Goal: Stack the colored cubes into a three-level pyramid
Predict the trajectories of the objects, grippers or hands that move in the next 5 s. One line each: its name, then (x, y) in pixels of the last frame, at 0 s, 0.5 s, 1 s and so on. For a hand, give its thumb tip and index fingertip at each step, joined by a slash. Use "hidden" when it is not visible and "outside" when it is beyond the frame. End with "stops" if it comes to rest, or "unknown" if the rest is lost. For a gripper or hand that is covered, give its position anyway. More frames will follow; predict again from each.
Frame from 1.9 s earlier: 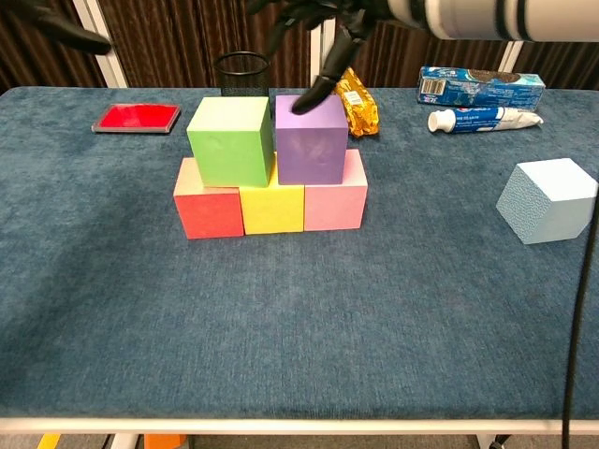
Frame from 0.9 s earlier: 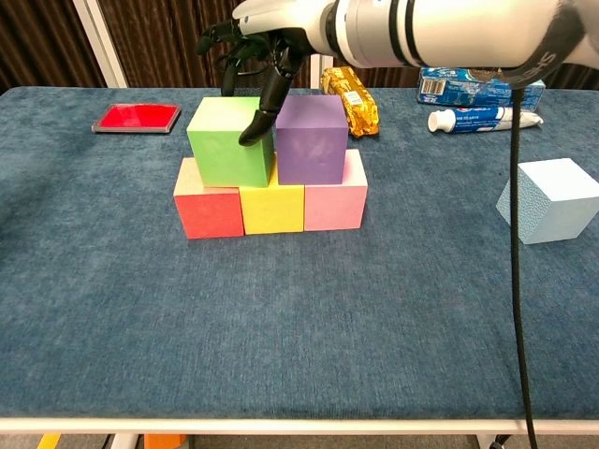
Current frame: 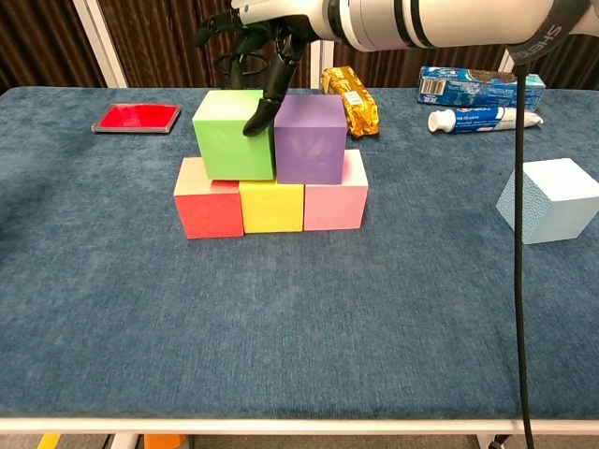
left robot hand: outside outside outside outside outside (6, 113)/(0, 11) (17, 117)/(8, 14) (26, 121)/(14, 17) (28, 125)/(16, 20) stops
right robot hand: (245, 133)/(197, 44) (244, 141)/(196, 52) (248, 144)/(197, 57) (261, 123)/(206, 30) (296, 132)/(242, 45) (315, 138)/(263, 51) (316, 135)/(262, 48) (316, 134)/(261, 46) (313, 137)/(257, 49) (314, 139)/(257, 53) (329, 131)/(270, 40)

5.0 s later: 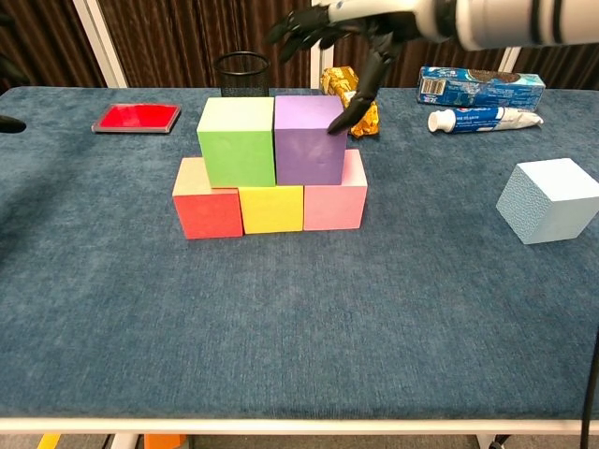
light blue cube: (549, 200) (549, 200) (549, 200) (549, 200) (549, 152) (441, 59) (345, 10) (280, 34) (296, 44) (272, 56) (262, 70)
left robot hand: (25, 126)/(14, 22) (47, 142)/(36, 38) (69, 146)/(59, 47) (76, 149)/(66, 50) (43, 138)/(23, 31) outside outside outside outside outside outside
right robot hand: (329, 131)/(270, 40) (492, 171)/(426, 82) (554, 210)/(486, 122) (572, 220)/(498, 133) (563, 165)/(508, 65) outside outside (302, 21)/(321, 0) (318, 42)/(329, 11) (294, 61)/(304, 32) (284, 79)/(293, 44)

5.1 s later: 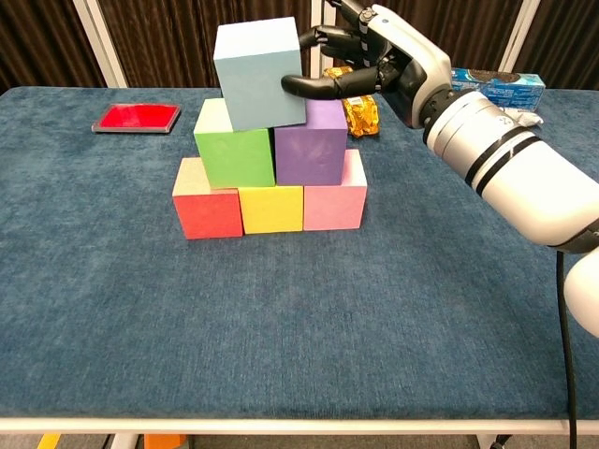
light blue cube: (261, 73) (265, 76) (265, 76) (265, 76) (264, 76) (262, 75) (255, 61) (255, 68) (255, 74) stops
right robot hand: (283, 82)/(291, 46) (283, 52)/(318, 15) (291, 23)/(285, 4) (273, 23)/(243, 3) (274, 58)/(243, 15) (263, 51)/(256, 25) (256, 36)/(250, 8) (256, 46)/(250, 19) (257, 51)/(253, 25) (257, 53)/(253, 27) (260, 56)/(247, 26)

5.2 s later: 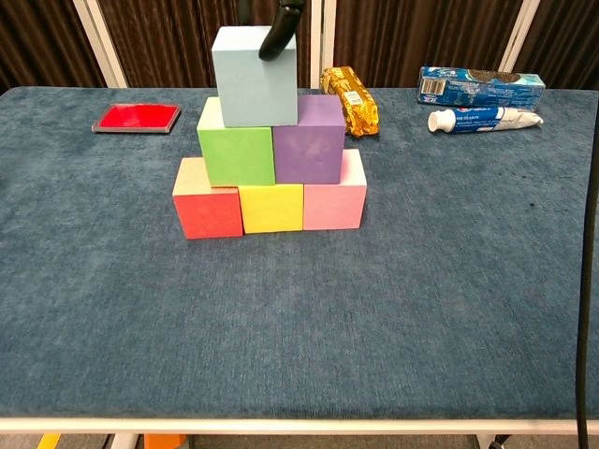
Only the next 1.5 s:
right robot hand: (263, 57)/(244, 25) (263, 50)/(232, 0) outside outside

